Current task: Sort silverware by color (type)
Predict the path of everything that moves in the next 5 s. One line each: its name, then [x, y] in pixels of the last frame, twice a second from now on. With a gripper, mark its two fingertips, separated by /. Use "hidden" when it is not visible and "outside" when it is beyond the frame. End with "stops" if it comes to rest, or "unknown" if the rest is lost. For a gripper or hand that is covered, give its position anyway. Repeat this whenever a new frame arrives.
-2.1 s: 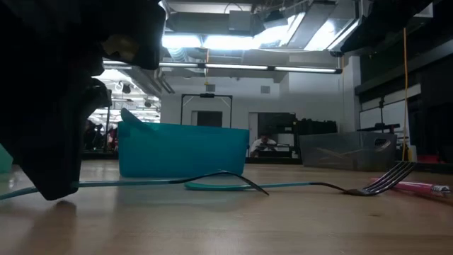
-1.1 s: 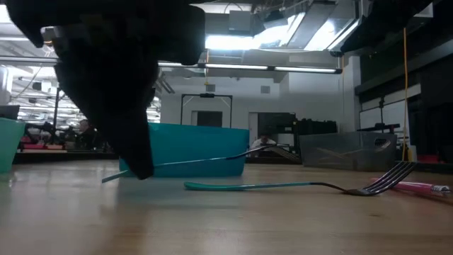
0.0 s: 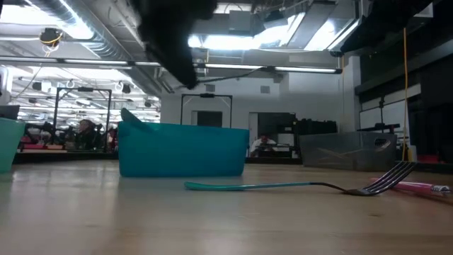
teal-handled fork: [228, 77] [167, 88] [172, 103] [176, 117] [180, 121] [180, 123] [181, 123] hidden hidden hidden hidden
robot's left gripper: [196, 88]/[198, 87] [131, 87]/[130, 86] [139, 99]/[139, 98] [145, 117]/[146, 116] [150, 119]/[152, 118] [151, 119]/[153, 118] [152, 119]/[154, 119] [151, 119]/[156, 118] [177, 99]/[183, 95] [258, 46]/[265, 33] [232, 80]/[236, 68]

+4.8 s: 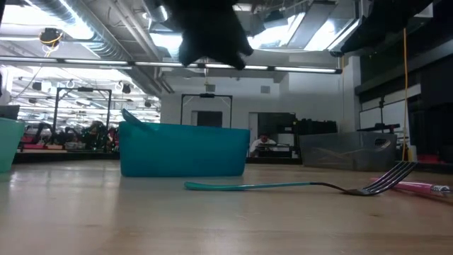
robot's left gripper: [246, 64]/[252, 52] [233, 86]/[235, 74] [270, 118]/[274, 110] [309, 120]/[316, 116] [303, 138]/[310, 137] [307, 160]/[315, 159] [304, 166]/[311, 165] [315, 166]/[324, 163] [316, 165]/[324, 163] [316, 165]/[324, 163] [316, 168]/[323, 166]

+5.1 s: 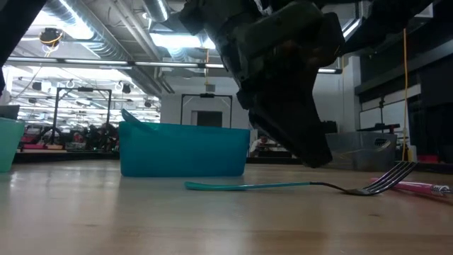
teal-handled fork: [301, 184] [301, 184] [301, 184] [297, 183] [295, 183] [295, 183] [286, 127] [277, 71] [232, 65] [183, 97] [158, 119]
robot's left gripper: [319, 166]/[326, 164] [320, 182]/[328, 182] [309, 190]/[316, 191] [306, 190]/[310, 191] [307, 191]/[308, 191] [307, 190]/[308, 190] [324, 140]/[325, 139] [315, 61]/[316, 60] [233, 70]/[233, 70] [193, 108]/[193, 108] [168, 130]/[168, 131]

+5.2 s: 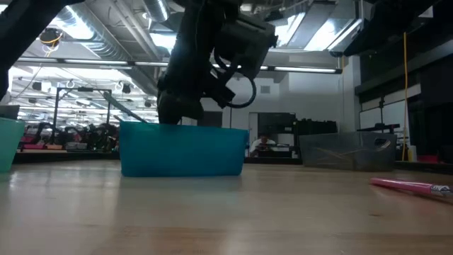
robot's left gripper: [162, 135]/[162, 135] [167, 140]/[167, 141] [171, 140]/[171, 145] [169, 137]/[168, 141] [217, 72]/[216, 73] outside [129, 16]/[128, 14] [124, 60]/[123, 59] stops
robot's right gripper: [351, 49]/[347, 53] [351, 49]/[347, 53] [351, 49]/[347, 53] [351, 49]/[347, 53] [355, 70]/[353, 74] [337, 43]/[337, 52] [315, 37]/[316, 49] [318, 25]/[326, 39] [372, 60]/[390, 68] [422, 133]/[443, 134] [435, 170]/outside

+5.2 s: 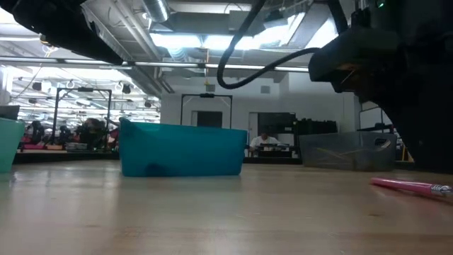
pink-handled knife: [422, 188] [416, 188] [411, 188] [409, 188] [408, 188] [401, 188] [394, 177] [372, 122] [357, 45] [407, 6] hidden
robot's right gripper: [431, 170]/[452, 169] [437, 196]/outside [426, 207]/[446, 205] [423, 207]/[442, 204] [423, 207]/[442, 204] [426, 205]/[429, 204] [425, 205]/[427, 204] [369, 145]/[370, 145] [372, 49]/[371, 50] outside outside

